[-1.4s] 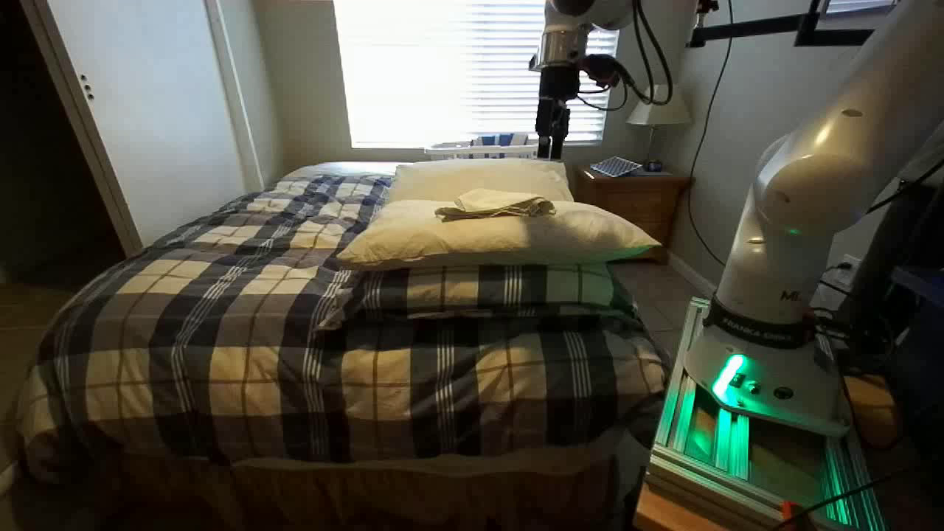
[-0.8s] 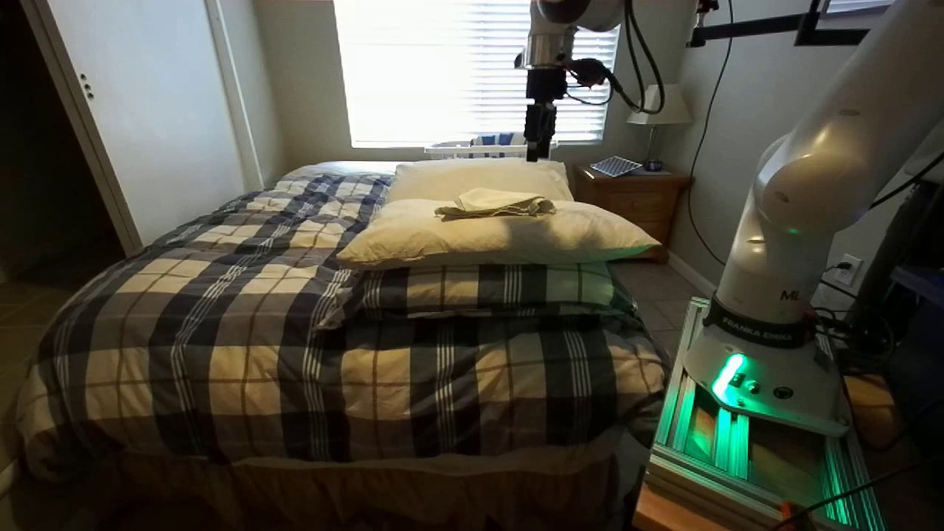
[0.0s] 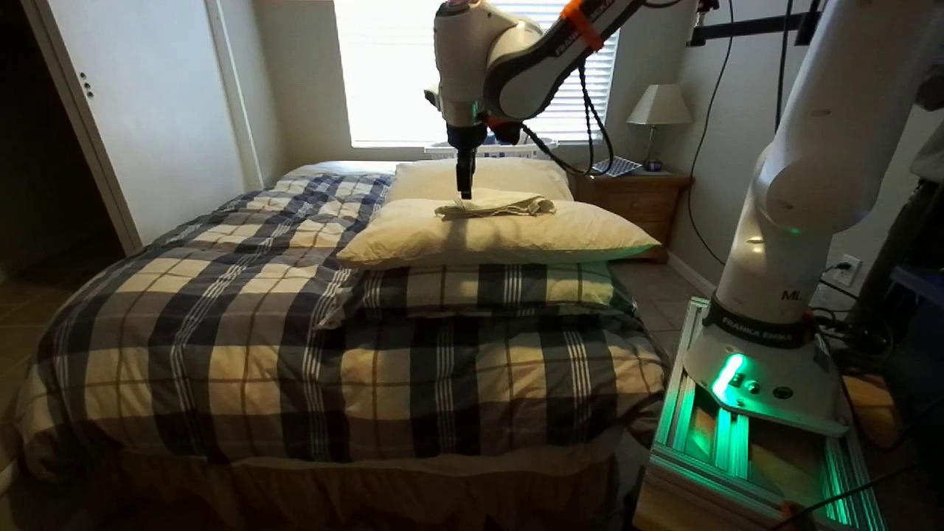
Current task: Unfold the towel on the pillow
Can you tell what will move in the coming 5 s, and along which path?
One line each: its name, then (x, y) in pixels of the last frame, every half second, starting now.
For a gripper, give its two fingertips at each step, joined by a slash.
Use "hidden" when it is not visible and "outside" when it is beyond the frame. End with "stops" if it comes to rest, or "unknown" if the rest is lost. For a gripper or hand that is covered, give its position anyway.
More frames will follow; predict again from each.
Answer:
gripper: (471, 170)/(467, 197) (462, 184)/(455, 207) (457, 186)/(447, 210) (456, 195)/(446, 217) (456, 204)/(453, 211) (462, 201)/(461, 202) (481, 182)/(481, 182) (508, 165)/(508, 166) (516, 164)/(515, 165) (516, 164)/(515, 165) (536, 160)/(535, 161)

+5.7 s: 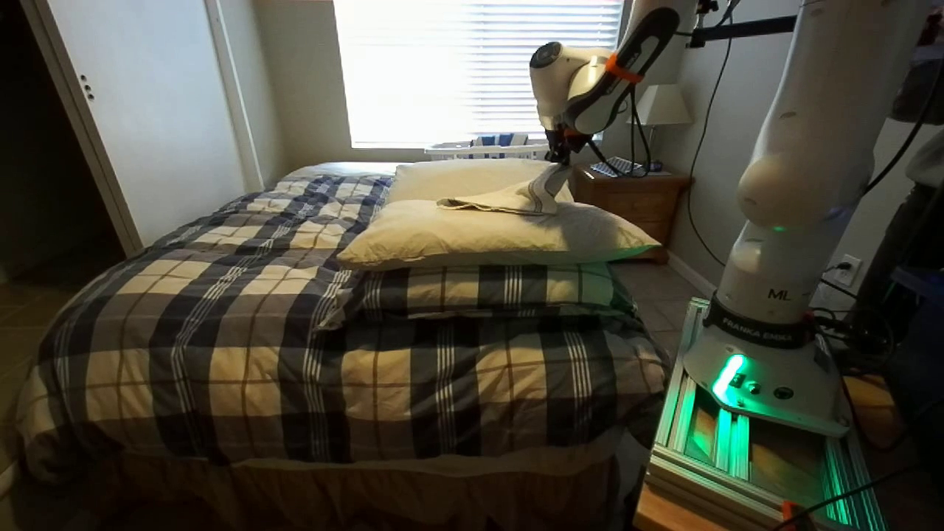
gripper: (565, 161)/(565, 162) (571, 159)/(571, 160) (578, 147)/(568, 159) (582, 138)/(560, 159) (569, 166)/(546, 182) (570, 185)/(547, 201) (572, 190)/(549, 206) (568, 200)/(554, 210) stops

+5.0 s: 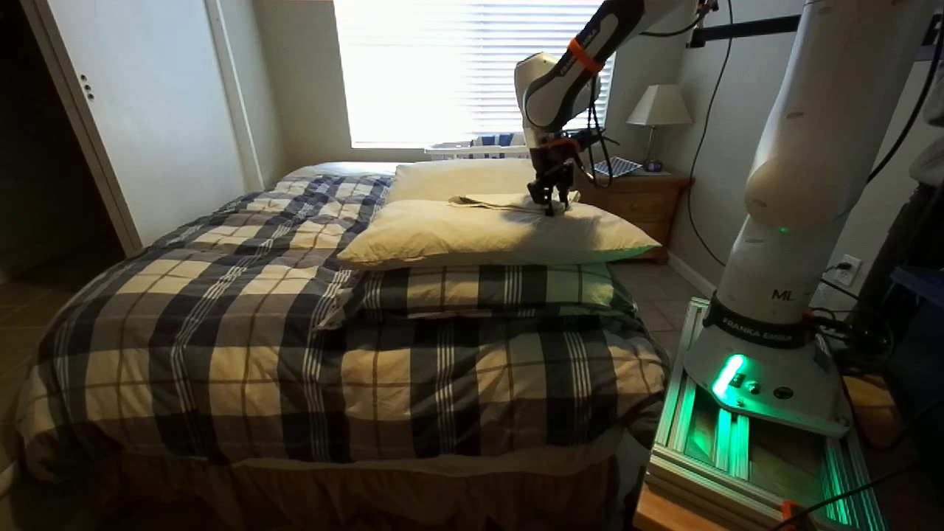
gripper: (564, 205)/(551, 214) (564, 198)/(543, 212) (560, 200)/(544, 210) (552, 202)/(548, 204) (550, 194)/(547, 195) (546, 188)/(545, 189) (543, 179)/(542, 180) (529, 167)/(528, 168) (525, 165)/(522, 166) (524, 160)/(510, 166) (528, 154)/(502, 165)

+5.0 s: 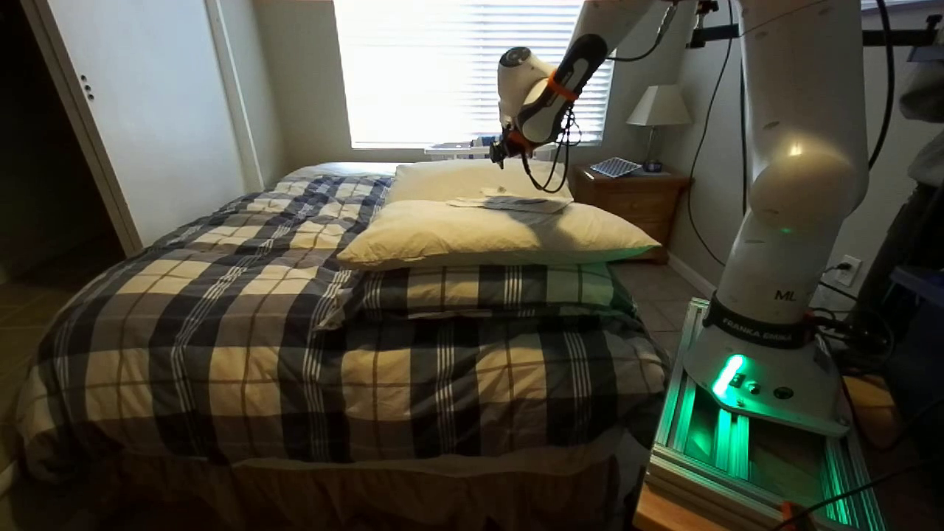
gripper: (528, 154)/(502, 165) (547, 156)/(521, 170) (563, 164)/(538, 177) (572, 182)/(548, 194) (568, 194)/(550, 203) (564, 202)/(552, 208) (561, 207)/(559, 208) (567, 209)/(566, 210) (571, 211)/(570, 212) (577, 210)/(574, 212) (572, 186)/(559, 194)

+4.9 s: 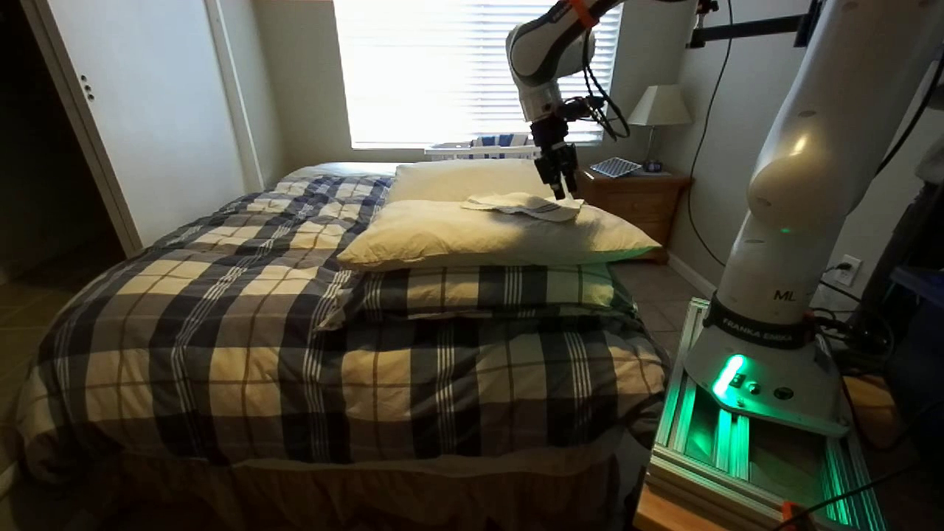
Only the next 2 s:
gripper: (574, 190)/(563, 198) (547, 159)/(527, 170) (537, 137)/(513, 148) (546, 96)/(518, 106) (553, 82)/(523, 91)

